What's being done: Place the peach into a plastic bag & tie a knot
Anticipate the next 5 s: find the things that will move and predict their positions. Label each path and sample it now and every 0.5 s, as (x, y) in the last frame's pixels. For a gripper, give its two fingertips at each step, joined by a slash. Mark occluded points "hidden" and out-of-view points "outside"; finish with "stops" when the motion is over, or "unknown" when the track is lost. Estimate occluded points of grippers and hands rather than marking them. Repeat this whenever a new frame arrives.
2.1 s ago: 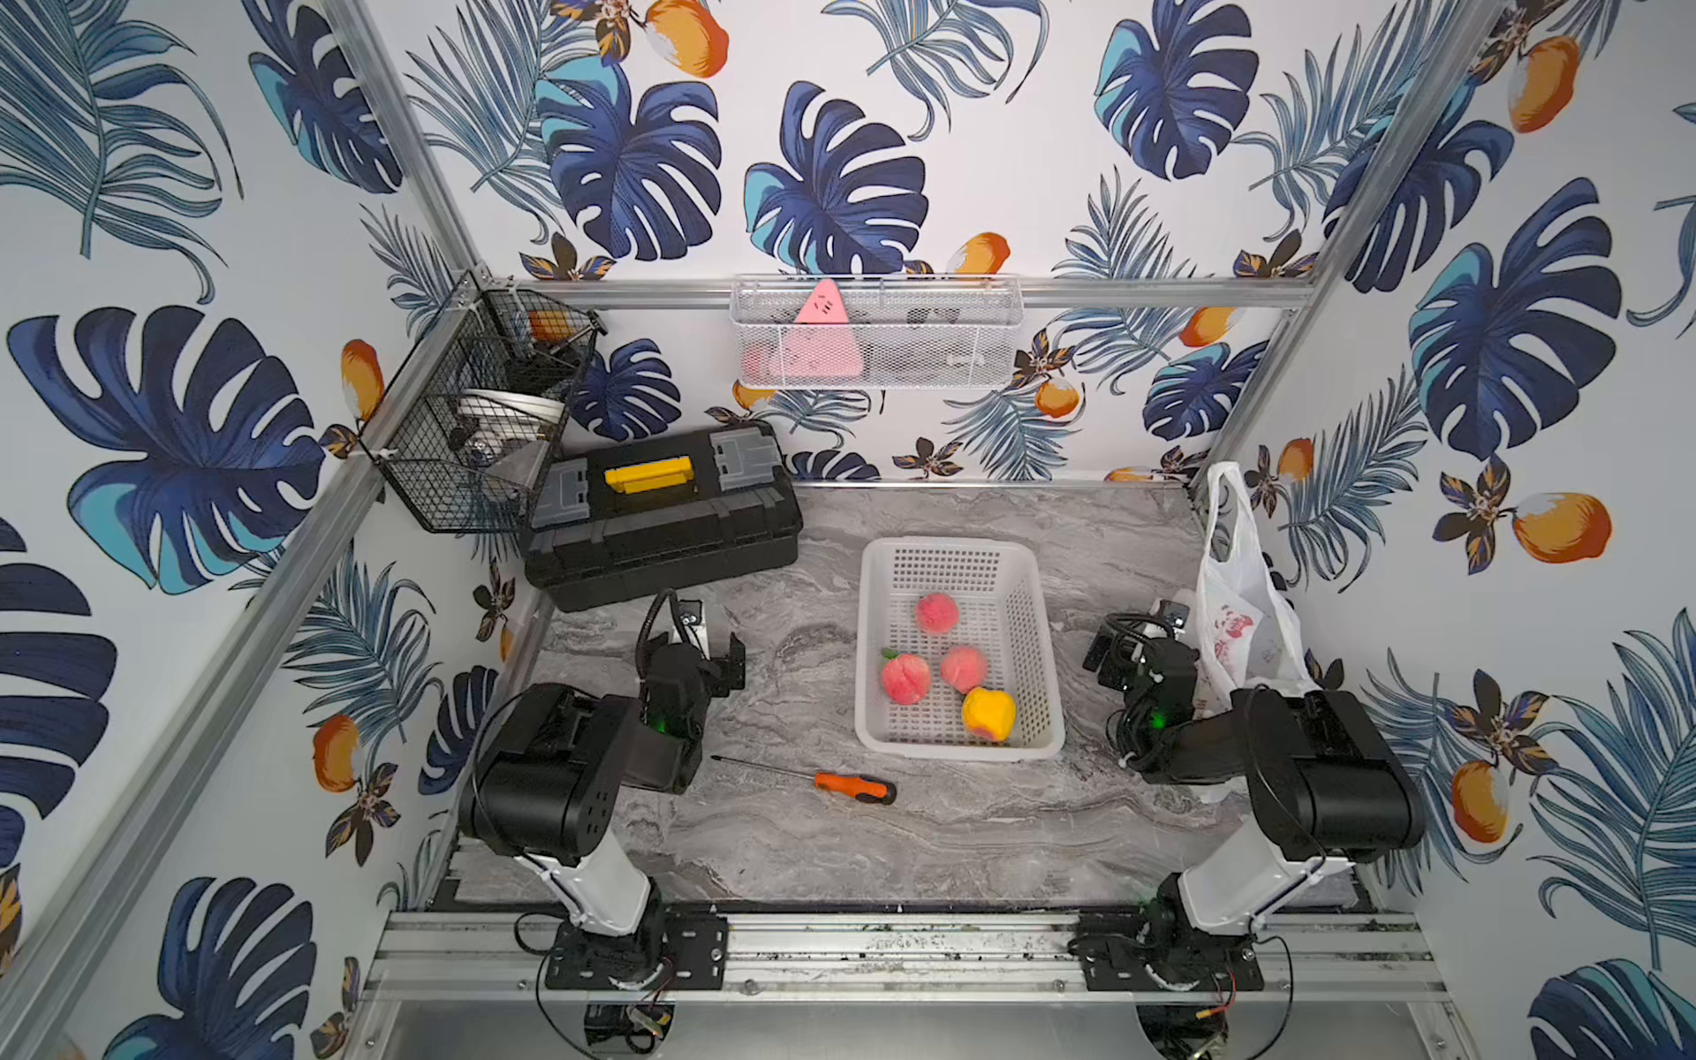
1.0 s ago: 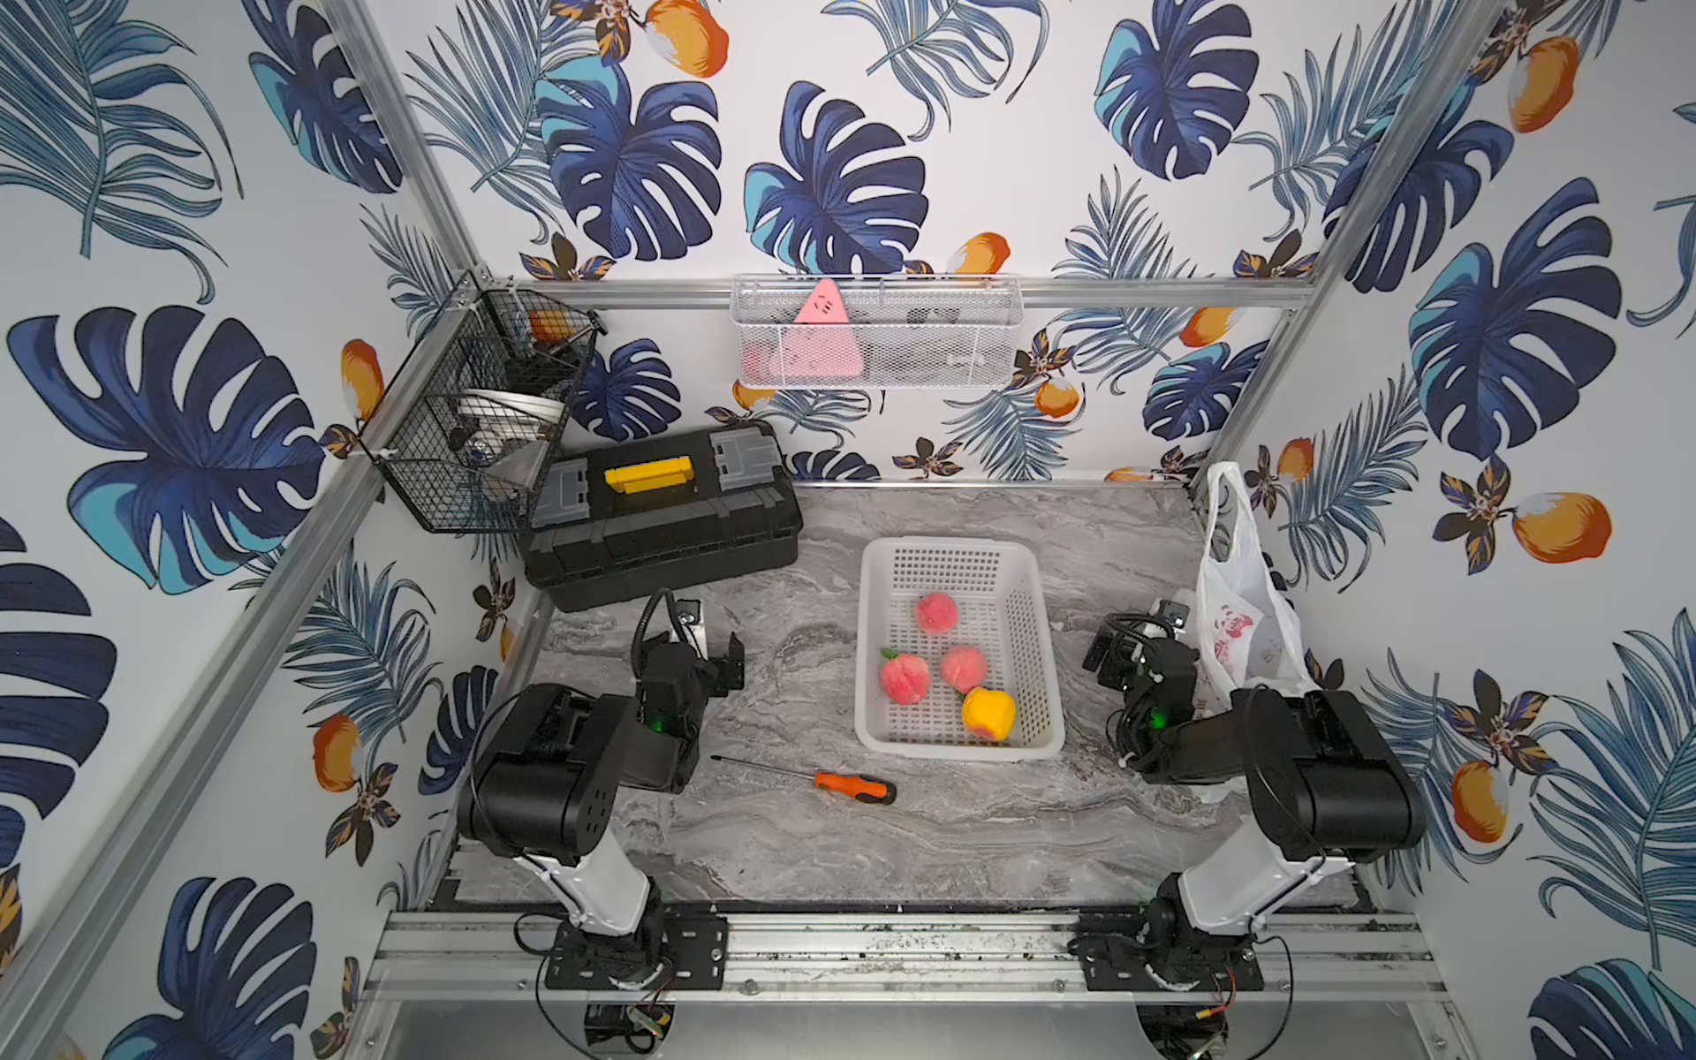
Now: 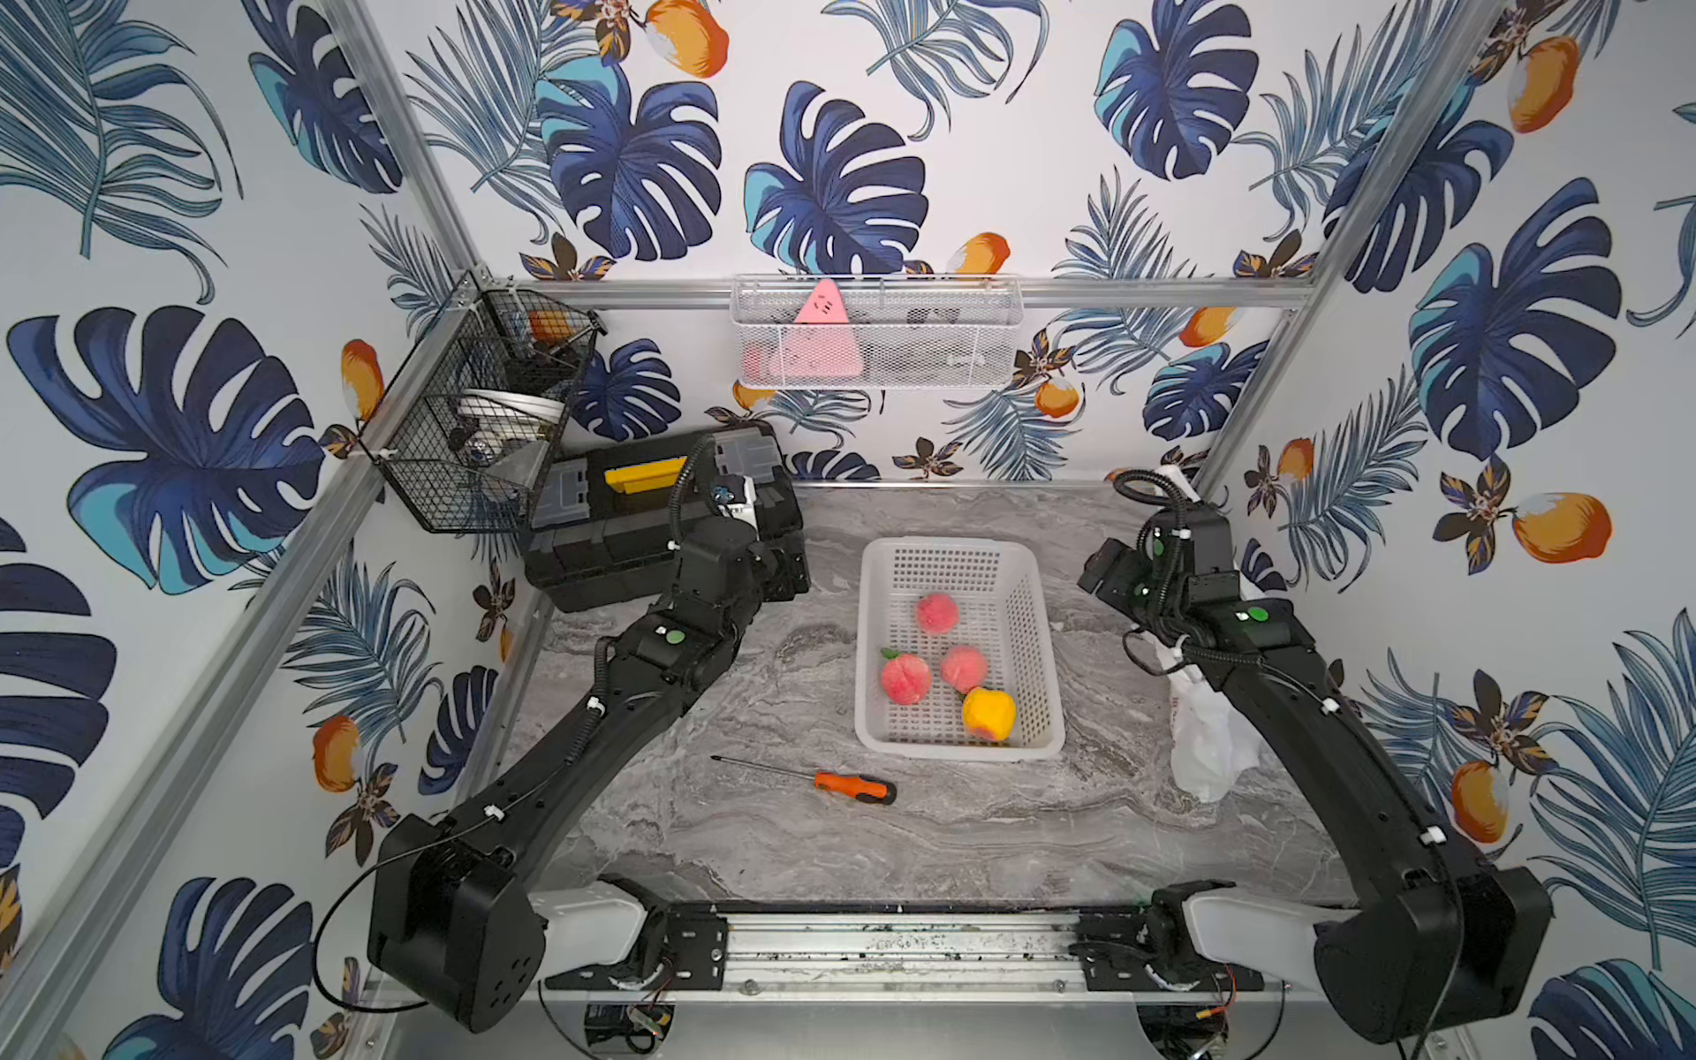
white plastic bag with red print: (1214, 694) (1148, 715) (1092, 710) (1080, 696) (1068, 681) (1040, 623) (984, 569) (856, 580) (835, 599) (817, 584) (765, 590)
white perforated basket: (957, 647) (957, 647) (922, 633) (908, 626) (893, 619) stops
small pink peach: (962, 668) (962, 668) (930, 655) hidden hidden hidden hidden hidden hidden (898, 639) (898, 639)
pink peach with green leaf: (904, 678) (904, 678) (885, 662) hidden hidden hidden hidden hidden hidden hidden (840, 639)
round pink peach: (936, 612) (936, 612) (912, 599) hidden hidden hidden (888, 586) hidden hidden hidden (888, 586)
yellow peach: (988, 713) (988, 713) (949, 702) (934, 696) (920, 690) stops
robot's left gripper: (744, 540)/(804, 537) (819, 618)/(872, 629) (826, 623)/(875, 631) (816, 609)/(866, 617) (889, 643)/(939, 661) (912, 653)/(963, 668) (847, 576)/(911, 579) (727, 581)/(783, 555) (783, 616)/(821, 589) (754, 578)/(756, 578) (700, 547)/(703, 547)
robot's right gripper: (1089, 562)/(1146, 597) (1037, 681)/(1088, 706) (976, 675)/(994, 687) (961, 594)/(1015, 618) (1099, 640)/(1150, 662) (1127, 635)/(1128, 636) (966, 575)/(966, 574) (883, 591)/(885, 588) (841, 624)/(847, 617) (845, 629)/(862, 610) (891, 568)/(920, 565)

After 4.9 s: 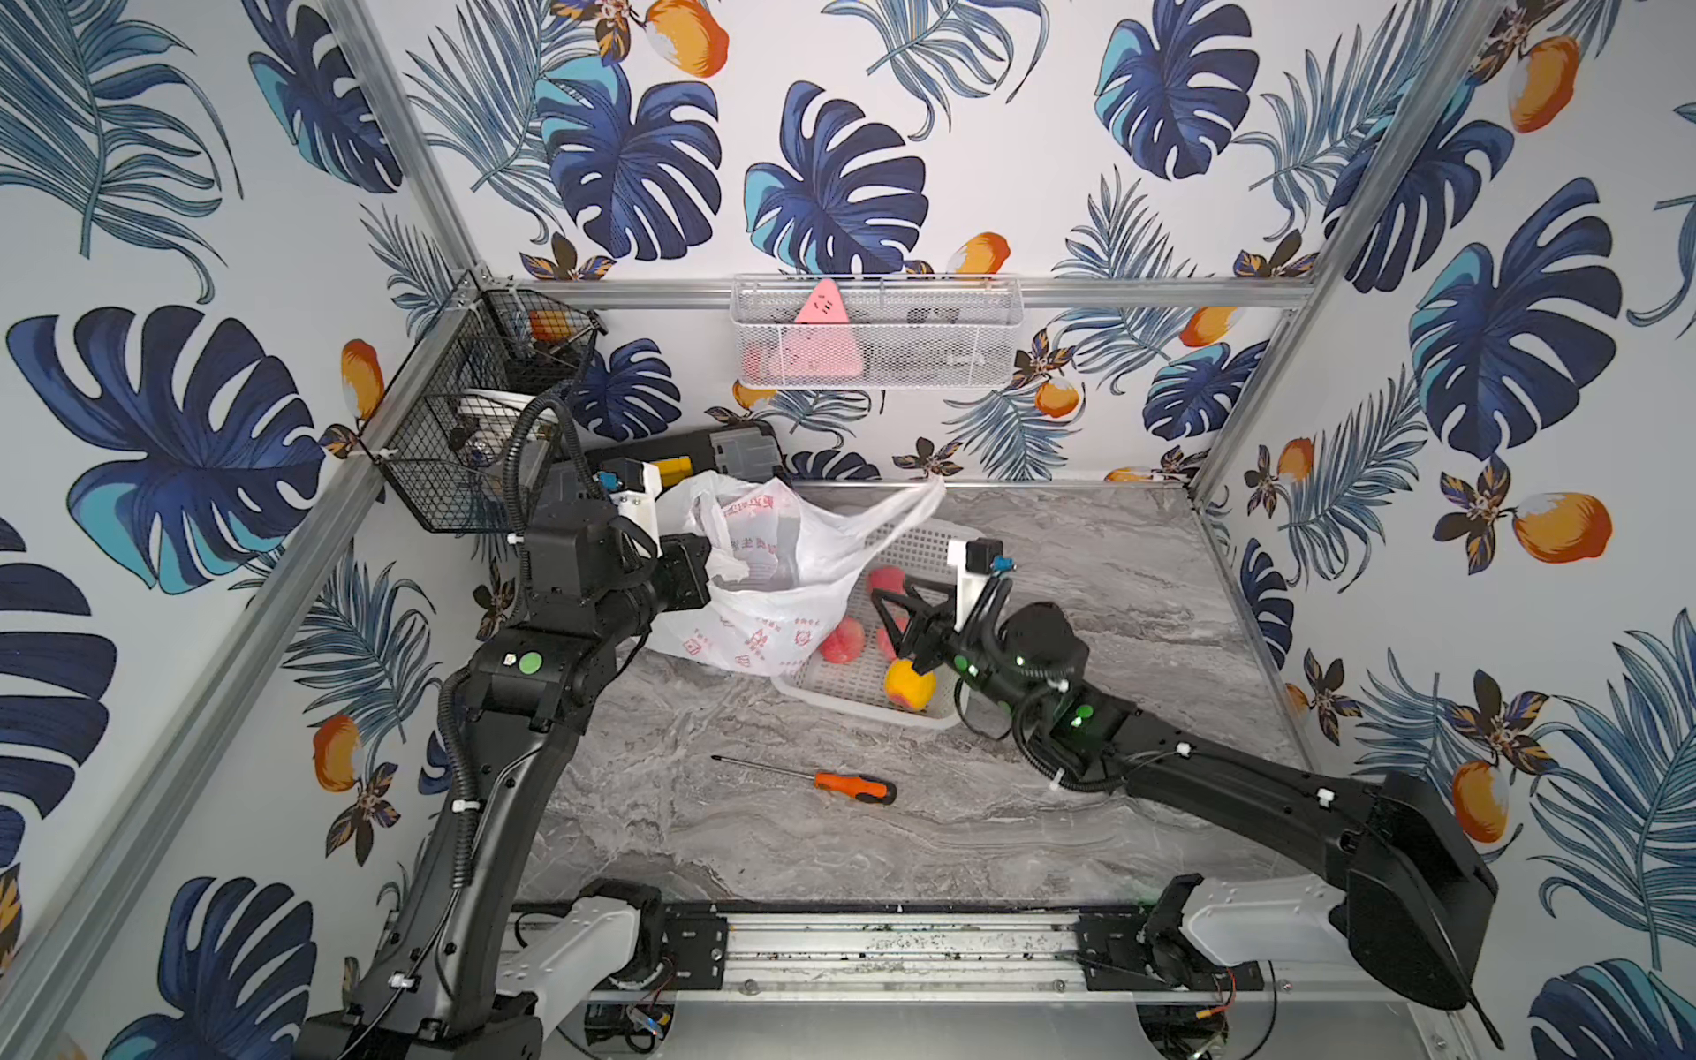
white plastic bag with red print: (774, 575) (712, 645) (698, 668) (733, 698) (758, 750) (750, 744) (748, 742) (775, 758) stops
small pink peach: (898, 639) (898, 639) (898, 639) (897, 637) (880, 612) hidden hidden hidden hidden (787, 782) (789, 782)
yellow peach: (909, 684) (909, 684) (909, 684) (909, 684) (909, 684) hidden (912, 666) (909, 659) (918, 657) (926, 655) (829, 694)
robot's left gripper: (706, 544)/(709, 543) (649, 563)/(652, 562) (648, 587)/(651, 587) (685, 617)/(688, 616) (725, 660)/(728, 659) (733, 656)/(735, 655) (714, 662)/(717, 661) (724, 675)/(727, 674) stops
robot's right gripper: (876, 590)/(905, 580) (922, 612)/(956, 621) (878, 650)/(932, 652) (887, 642)/(925, 643) (862, 616)/(893, 616) (755, 731)/(785, 731) (781, 753)/(837, 732) (860, 625)/(912, 629) (895, 651)/(949, 654) (911, 667)/(947, 668) (811, 684)/(849, 680)

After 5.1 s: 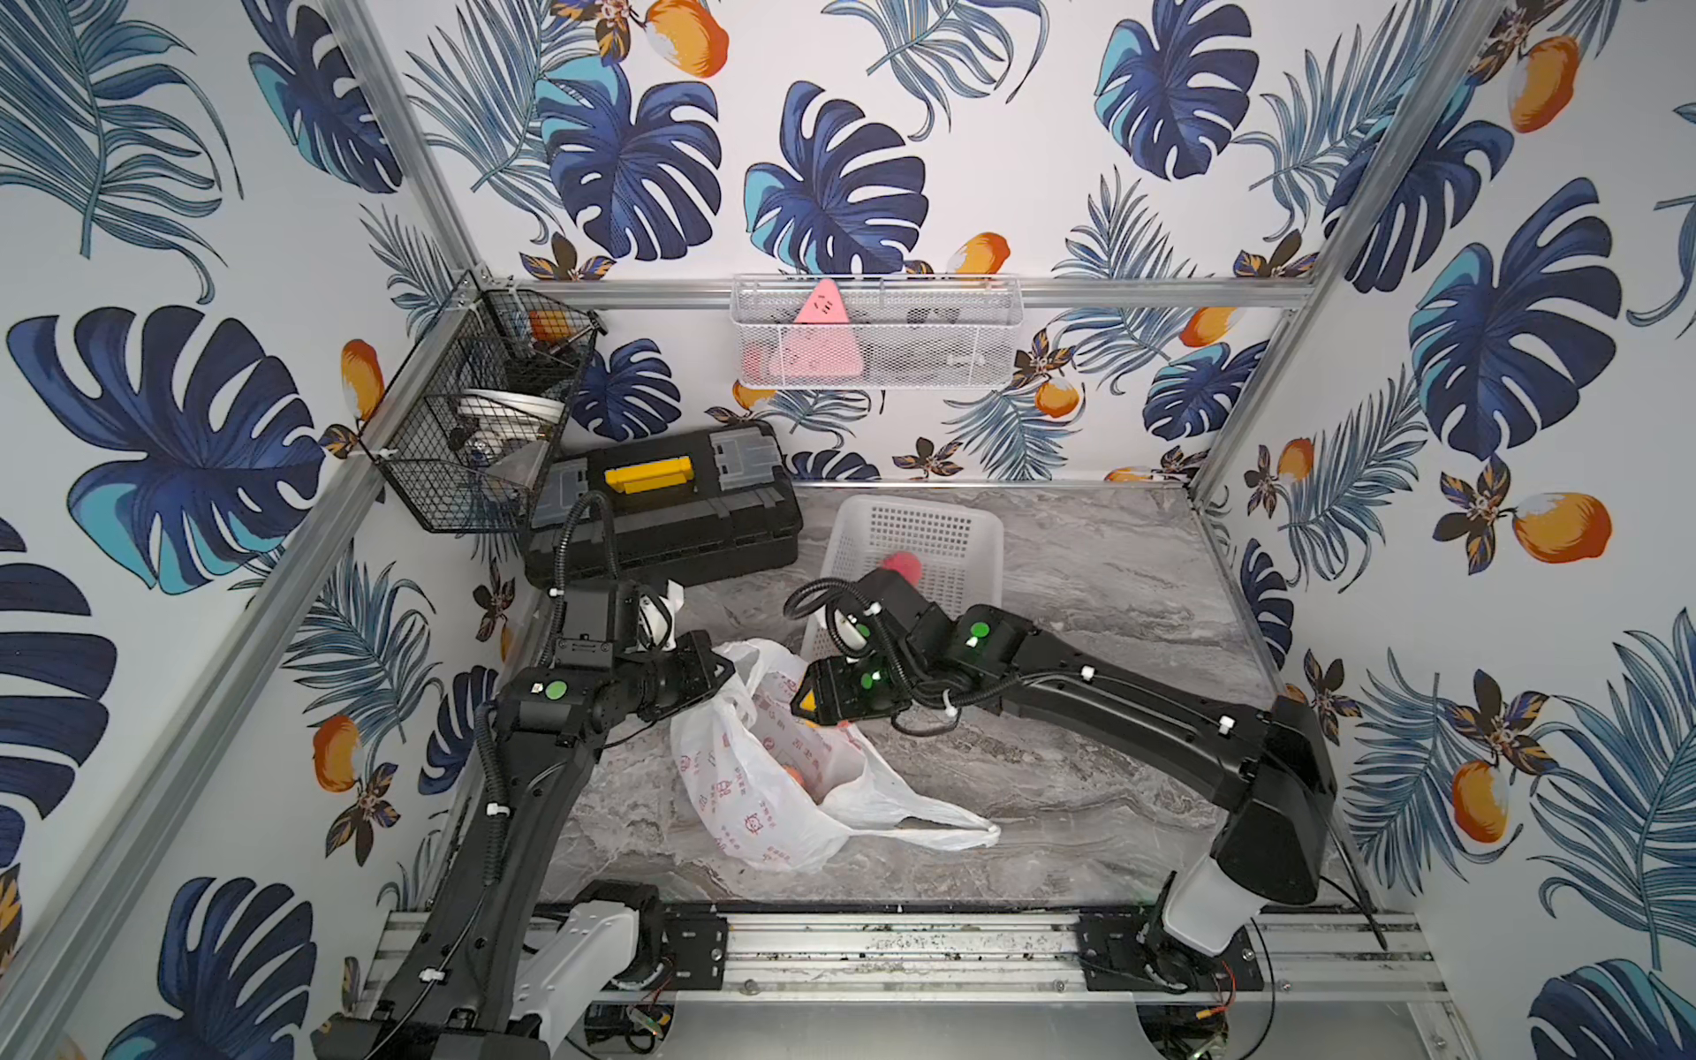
pink peach with green leaf: hidden (872, 631) (872, 631) (872, 633) (868, 619) (812, 688) (792, 755) stops
yellow peach: (814, 700) (798, 755) hidden hidden hidden hidden hidden hidden hidden hidden hidden
robot's right gripper: (796, 706)/(833, 702) (758, 743)/(821, 734) (851, 612)/(908, 619) (851, 630)/(904, 631) (862, 613)/(892, 614) (783, 729)/(820, 723) (788, 692)/(848, 683) (888, 577)/(943, 581) (880, 577)/(928, 580) (893, 570)/(921, 571) (864, 584)/(894, 584)

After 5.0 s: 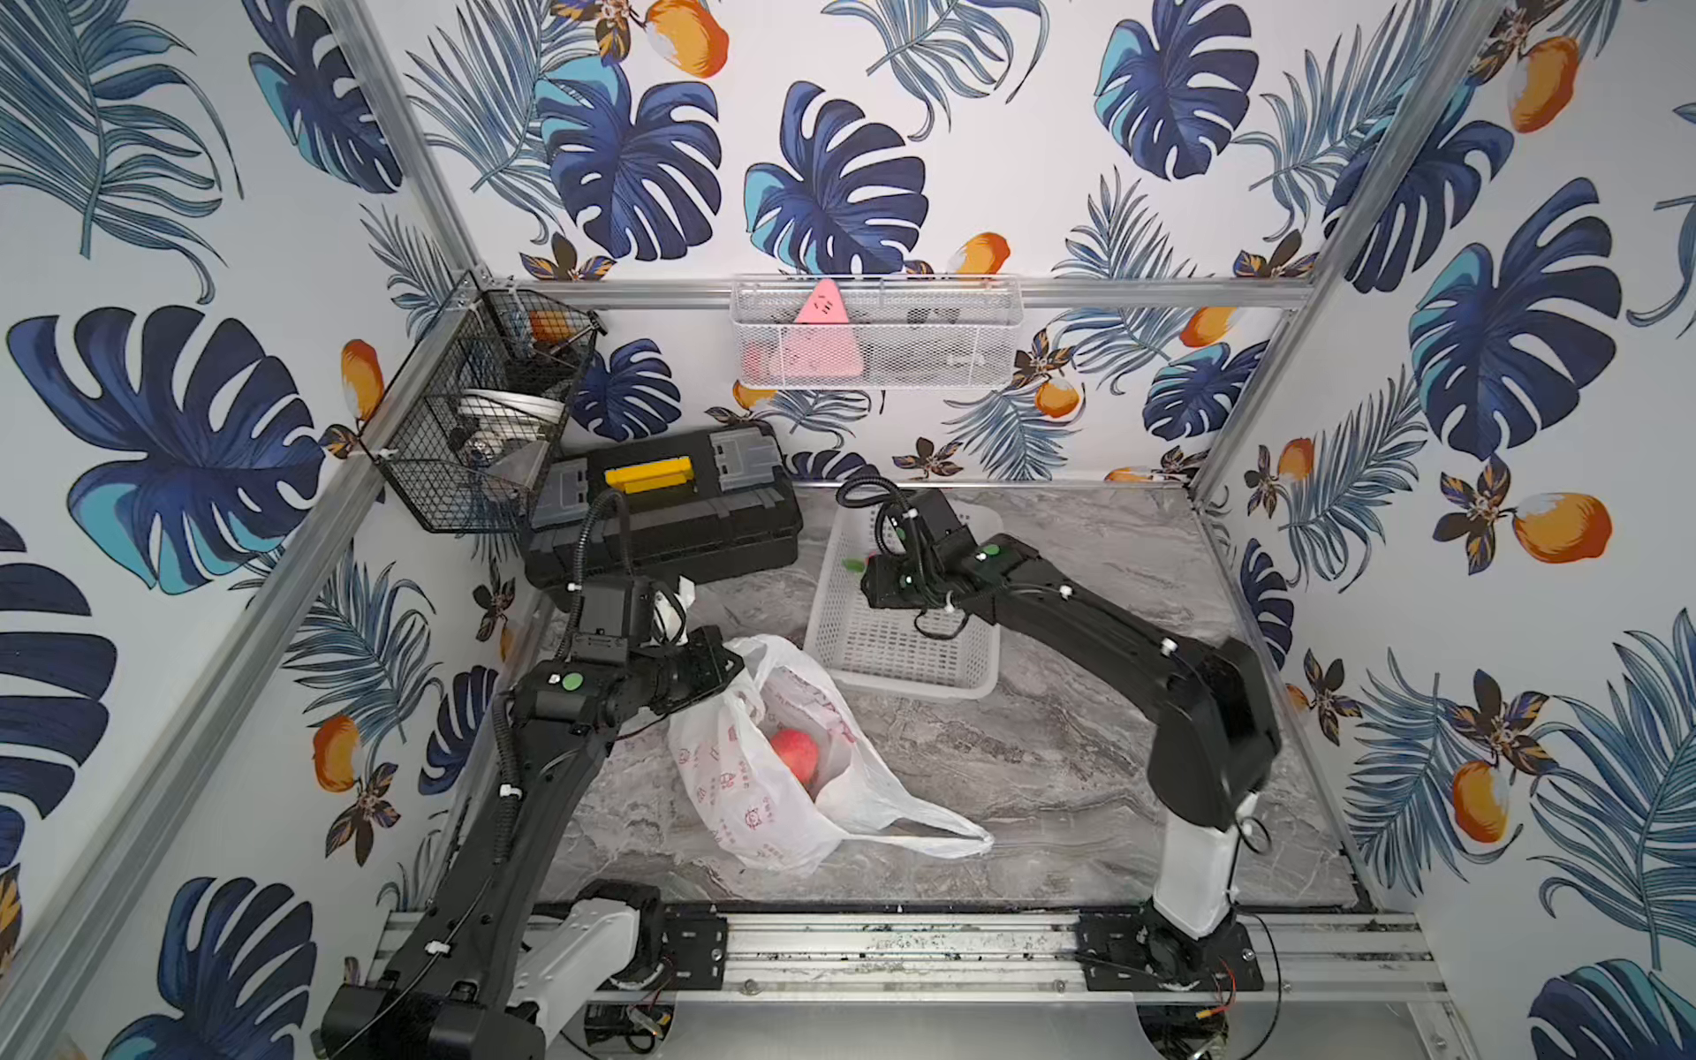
white plastic bag with red print: (782, 761) (784, 761) (787, 758) (760, 715) (764, 712) (768, 698) (764, 688) (760, 668) (764, 652) (781, 648) (855, 679)
small pink peach: hidden hidden hidden hidden (766, 739) (766, 723) (764, 712) (762, 694) (768, 686) hidden hidden
pink peach with green leaf: (792, 755) (798, 755) (798, 755) (768, 705) (778, 705) (784, 693) (780, 685) (776, 664) (782, 654) (800, 654) (819, 657)
round pink peach: (877, 578) (808, 742) hidden hidden hidden hidden hidden hidden hidden hidden hidden
yellow peach: hidden hidden hidden (737, 676) (754, 672) (763, 659) (759, 648) (756, 627) (764, 615) (773, 624) (779, 641)
robot's left gripper: (741, 663)/(742, 662) (750, 656)/(752, 655) (749, 646)/(751, 645) (727, 601)/(729, 600) (745, 591)/(746, 590) (745, 568)/(747, 566) (740, 556)/(741, 554) (735, 537)/(737, 536) (767, 520)/(769, 518) (760, 514)/(762, 513) (780, 590)/(782, 589)
robot's right gripper: (864, 584)/(894, 584) (783, 760)/(822, 752) (850, 735)/(901, 729) (906, 767)/(951, 765) (894, 822)/(948, 847) (836, 827)/(877, 857) (827, 811)/(829, 813) (854, 802)/(896, 814) (799, 845)/(854, 830) (858, 813)/(863, 810) (1040, 641)/(1043, 641)

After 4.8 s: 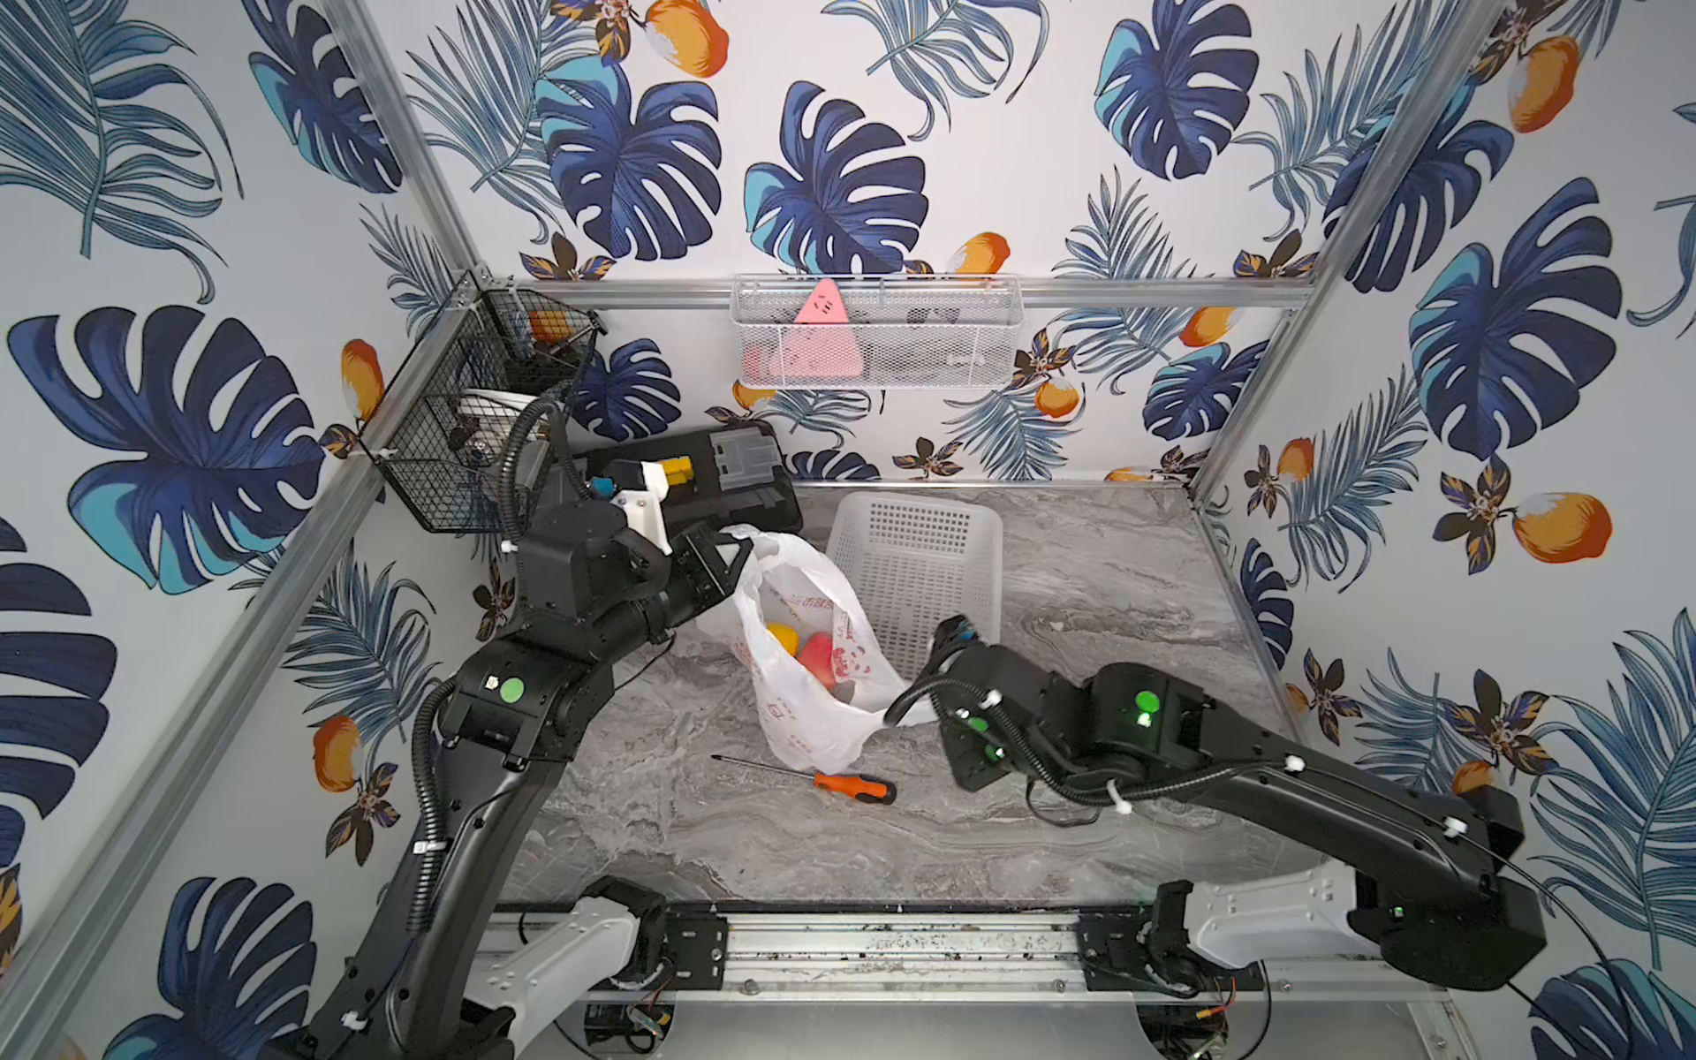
white plastic bag with red print: (803, 655) (933, 715) (930, 731) (930, 739) (928, 742) (932, 742) stops
pink peach with green leaf: (819, 657) hidden hidden hidden hidden hidden (943, 734) (943, 734) hidden hidden (967, 718)
yellow peach: (779, 641) hidden hidden hidden hidden (912, 739) hidden hidden (922, 750) (922, 750) hidden
robot's left gripper: (749, 542)/(751, 540) (845, 644)/(846, 643) (856, 673)/(857, 672) (890, 680)/(890, 680) (899, 688)/(900, 689) (896, 690)/(898, 691) (864, 659)/(889, 673) (898, 672)/(918, 682) (904, 695)/(911, 697) (904, 694)/(910, 697) (871, 656)/(886, 663)
robot's right gripper: (953, 728)/(954, 728) (1061, 615)/(1074, 614) (1045, 619)/(1099, 618) (920, 687)/(951, 685) (895, 710)/(927, 715) (923, 686)/(924, 686) (943, 630)/(944, 630) (939, 619)/(940, 619) (966, 648)/(1006, 652) (977, 699)/(1004, 712) (1000, 634)/(1001, 634)

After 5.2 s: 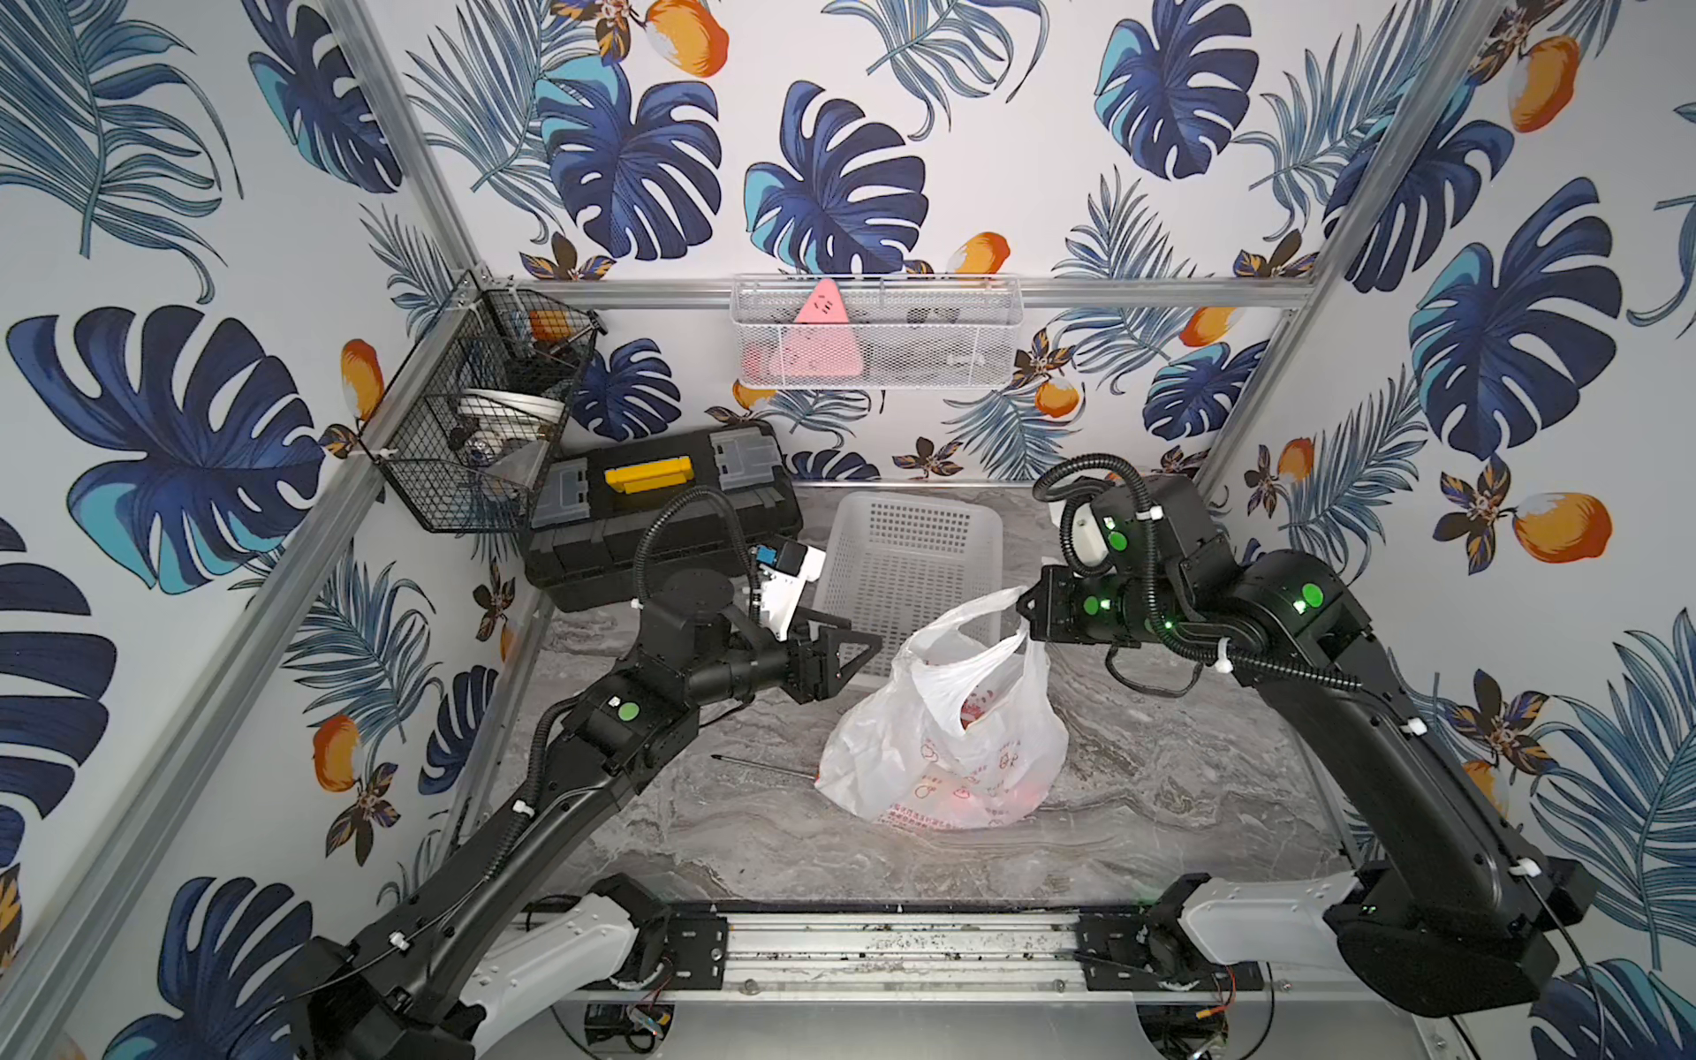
robot's left gripper: (851, 625)/(881, 643) (936, 618)/(976, 687) (914, 571)/(954, 631) (957, 610)/(964, 635) (956, 628)/(956, 629) (925, 599)/(926, 600) (879, 600)/(880, 601) (886, 602)/(888, 603) (892, 600)/(893, 601) (889, 615)/(891, 616) (921, 673)/(922, 674)
robot's right gripper: (1020, 604)/(1021, 604) (990, 575)/(991, 575) (956, 596)/(957, 596) (939, 594)/(940, 594) (941, 577)/(946, 576) (1055, 611)/(1095, 622) (1048, 657)/(1085, 680) (1014, 612)/(1041, 632) (992, 624)/(1004, 633) (994, 623)/(995, 623) (942, 665)/(943, 665)

